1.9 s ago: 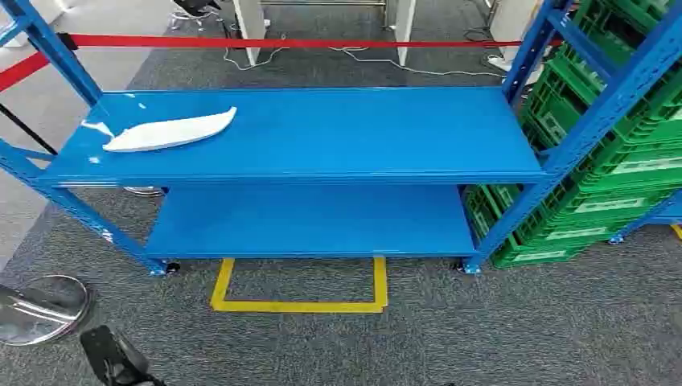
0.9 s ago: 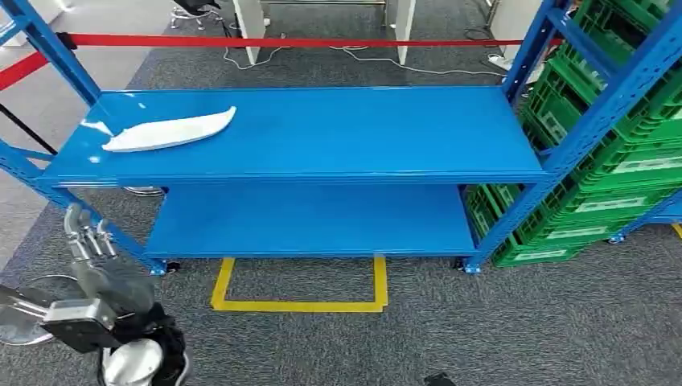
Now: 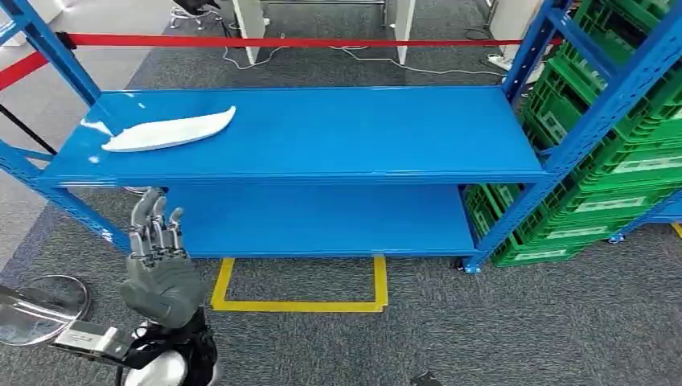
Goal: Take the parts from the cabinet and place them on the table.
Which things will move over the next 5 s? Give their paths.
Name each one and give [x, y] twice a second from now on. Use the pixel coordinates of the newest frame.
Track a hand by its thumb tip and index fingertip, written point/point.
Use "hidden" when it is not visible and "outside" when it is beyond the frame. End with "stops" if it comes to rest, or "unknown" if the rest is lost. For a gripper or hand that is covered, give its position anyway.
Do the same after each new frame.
white curved plastic panel: [170, 132] [174, 131] [173, 132] [168, 134] [195, 130] [179, 133] [198, 130] [184, 137] [185, 148] [185, 160] [186, 163]
left robot hand: [126, 288]/[153, 190] [122, 286]/[150, 191] [118, 284]/[147, 192] [115, 283]/[144, 193] [109, 279]/[148, 193] [119, 277]/[159, 198] [124, 279]/[162, 195] [91, 288]/[129, 190] [76, 290]/[113, 189] [62, 292]/[97, 188] [57, 292]/[91, 188]

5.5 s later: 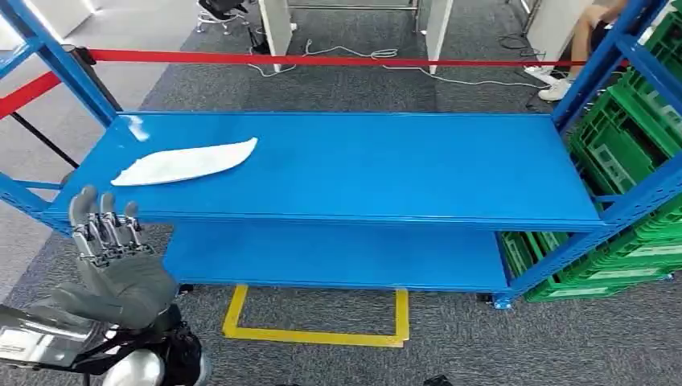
white curved plastic panel: [186, 163] [199, 168] [189, 173] [181, 186] [176, 199] [174, 201] [171, 203] [178, 202] stops
left robot hand: [55, 292]/[88, 189] [53, 290]/[89, 186] [48, 291]/[86, 186] [44, 291]/[85, 186] [41, 290]/[84, 185] [40, 291]/[80, 186] [38, 291]/[76, 187] [43, 289]/[84, 186] [60, 287]/[98, 187] [121, 277]/[112, 191] [193, 255]/[128, 194]

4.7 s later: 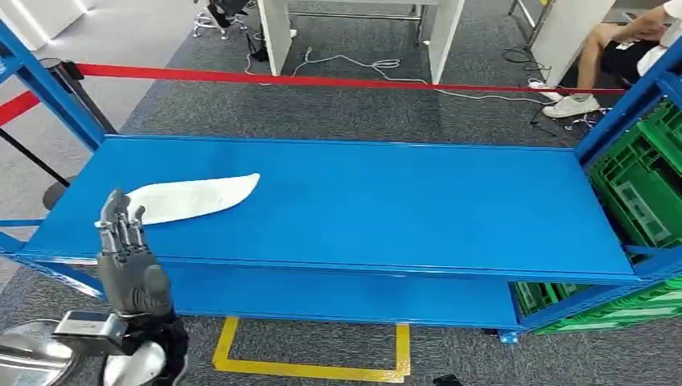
left robot hand: [156, 272]/[117, 192] [180, 248]/[131, 188] [160, 215]/[152, 159] [167, 189]/[190, 139] [186, 210]/[222, 163] [192, 221]/[231, 178] [201, 231]/[242, 190] [193, 230]/[229, 193] [191, 227]/[221, 197] [189, 224]/[214, 200] [188, 222]/[208, 203]

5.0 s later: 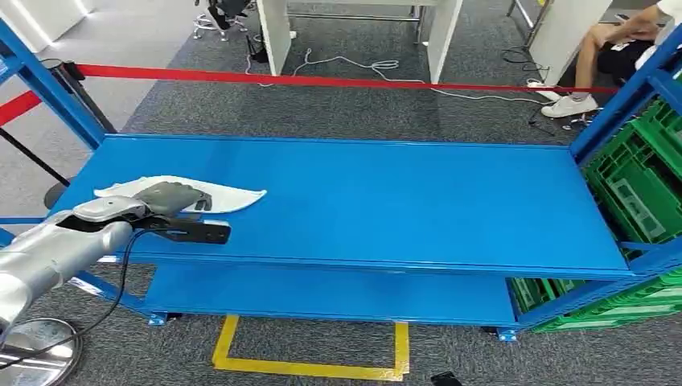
white curved plastic panel: [179, 194] [186, 190] [192, 186] [191, 194] [170, 209] [132, 200] [117, 194] [139, 206] [144, 208] [132, 209] [126, 210]
left robot hand: [188, 222]/[208, 203] [194, 217]/[193, 202] [200, 212]/[179, 201] [194, 215]/[164, 205] [173, 224]/[145, 213] [148, 221]/[112, 214] [136, 224]/[96, 217] [153, 235]/[115, 226] [153, 238]/[116, 228] [144, 239]/[105, 230] [143, 242]/[101, 232]

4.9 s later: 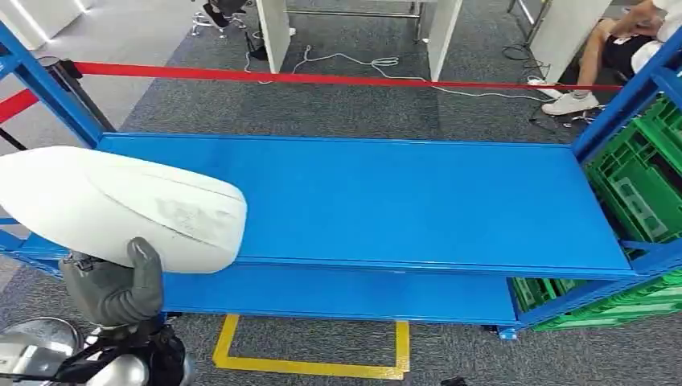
white curved plastic panel: [121, 210] [144, 208] [155, 210] [152, 210] [131, 209] [125, 209] [123, 209] [125, 208] [133, 208] [137, 208] [149, 208]
left robot hand: [137, 241]/[96, 231] [164, 246]/[120, 234] [173, 248]/[129, 234] [173, 249]/[129, 234] [157, 247]/[112, 236] [151, 248]/[106, 237] [149, 248]/[102, 237] [150, 248]/[105, 237] [152, 250]/[107, 237] [153, 251]/[109, 236] [163, 251]/[119, 236]

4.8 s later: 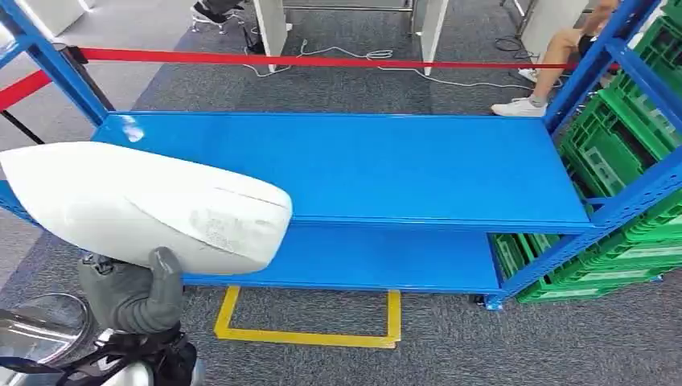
white curved plastic panel: [148, 208] [150, 209] [157, 210] [159, 210] [163, 210] [167, 211] [168, 212] [167, 213] [159, 211] [144, 209] [136, 208]
left robot hand: [161, 251]/[117, 236] [165, 252]/[121, 237] [171, 252]/[127, 237] [174, 251]/[129, 236] [177, 251]/[133, 236] [180, 252]/[137, 237] [181, 251]/[138, 237] [180, 251]/[136, 237] [174, 249]/[131, 235] [163, 248]/[120, 235] [152, 245]/[112, 234]

